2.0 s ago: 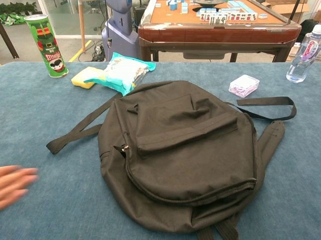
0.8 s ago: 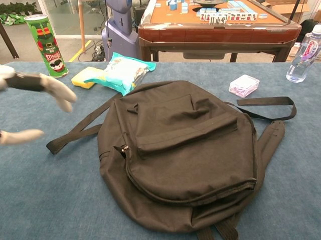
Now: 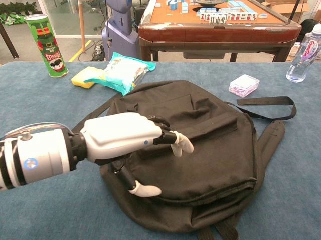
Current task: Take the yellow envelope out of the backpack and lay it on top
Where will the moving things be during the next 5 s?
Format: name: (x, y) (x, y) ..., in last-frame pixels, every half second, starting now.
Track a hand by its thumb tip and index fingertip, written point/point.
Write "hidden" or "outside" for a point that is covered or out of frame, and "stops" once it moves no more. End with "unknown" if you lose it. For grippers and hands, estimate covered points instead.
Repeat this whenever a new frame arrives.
black backpack: (182, 156) (182, 156) (182, 156) (182, 156) (182, 155) (182, 149) (181, 141) (181, 140) (181, 141) (180, 140) (176, 138)
left robot hand: (160, 192)/(192, 151) (191, 190)/(213, 146) (189, 169)/(204, 146) (184, 128)/(187, 121) (179, 138)/(181, 130) (172, 96)/(170, 86) (154, 72)/(150, 63) (149, 73)/(144, 65) (148, 80)/(144, 71) (144, 80)/(140, 72) (137, 80)/(134, 71)
right robot hand: outside outside outside outside outside outside (272, 111)/(264, 104) (226, 145)/(218, 127) (219, 166)/(211, 149) (205, 169)/(194, 149) (196, 164)/(189, 147)

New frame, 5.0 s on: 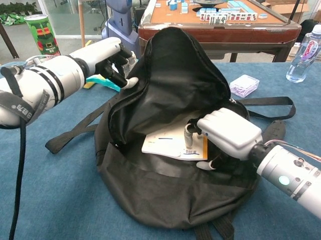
black backpack: (176, 138) (171, 136) (167, 135) (167, 136) (168, 136) (169, 137) (171, 144) (172, 150) stops
yellow and white envelope: (178, 133) (174, 130) (168, 126) (171, 122) (178, 111) (237, 47) (283, 16) (278, 23) (229, 52) (197, 89) (197, 106)
left robot hand: (138, 79)/(134, 71) (129, 83)/(126, 73) (125, 82)/(122, 73) (122, 82)/(119, 73) (122, 83)/(120, 73) (123, 93)/(121, 83) (124, 116)/(133, 95) (114, 109)/(129, 75) (82, 86)/(93, 49) (49, 81)/(59, 43) (19, 79)/(26, 42)
right robot hand: (197, 164)/(189, 148) (192, 161)/(183, 140) (181, 147)/(181, 141) (185, 135)/(186, 131) (195, 107)/(196, 101) outside outside outside (205, 57)/(203, 51) (205, 61)/(189, 4) (266, 41)/(262, 0)

